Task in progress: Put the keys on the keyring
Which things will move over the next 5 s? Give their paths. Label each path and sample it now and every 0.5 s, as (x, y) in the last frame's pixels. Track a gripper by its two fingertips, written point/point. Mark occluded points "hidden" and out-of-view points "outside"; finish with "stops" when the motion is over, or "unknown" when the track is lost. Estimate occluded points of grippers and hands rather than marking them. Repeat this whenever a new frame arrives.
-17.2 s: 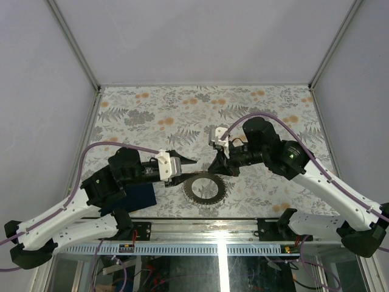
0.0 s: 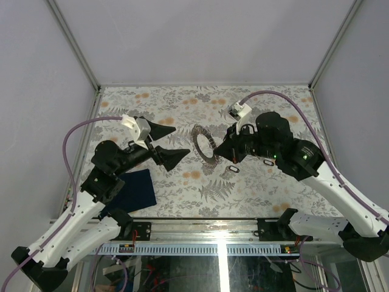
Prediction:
large metal keyring disc: (205, 146) (204, 148) (204, 149) (204, 151) (203, 153) (203, 154) (202, 156) (203, 157) (208, 159) (218, 161) (211, 157)
robot's left gripper: (177, 129)/(190, 149) (195, 141)/(208, 167) (201, 143)/(211, 160) (206, 147)/(212, 158) (207, 149)/(210, 155) (208, 147)/(210, 151) (210, 149)/(211, 150) stops
robot's right gripper: (215, 150)/(215, 150) (217, 149)/(217, 149) (217, 153)/(217, 153) (216, 155)/(216, 155) (214, 156)/(214, 156) (214, 157)/(214, 157) (213, 157)/(213, 157) (213, 158)/(213, 158) (215, 158)/(215, 158) (218, 155)/(219, 153) (223, 153)/(225, 149)

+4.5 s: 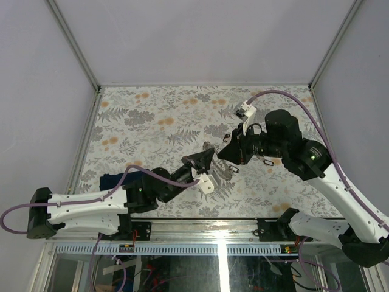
large metal keyring disc: (218, 161) (211, 157) (206, 156) (207, 160) (208, 164) (208, 168) (209, 173) (210, 176) (211, 177) (208, 177) (204, 176)
robot's left gripper: (215, 150)/(215, 150) (213, 150)/(213, 150) (204, 144)/(204, 144) (205, 156)/(205, 156) (208, 163)/(208, 164) (210, 165)/(210, 165) (211, 167)/(211, 167) (209, 166)/(209, 166) stops
robot's right gripper: (218, 155)/(219, 153) (222, 153)/(225, 149) (229, 150)/(232, 146) (224, 164)/(224, 162) (220, 162)/(221, 155) (215, 163)/(216, 155) (214, 153)/(216, 147) (219, 163)/(220, 156) (215, 168)/(215, 161) (226, 139)/(229, 134) (228, 146)/(235, 144)

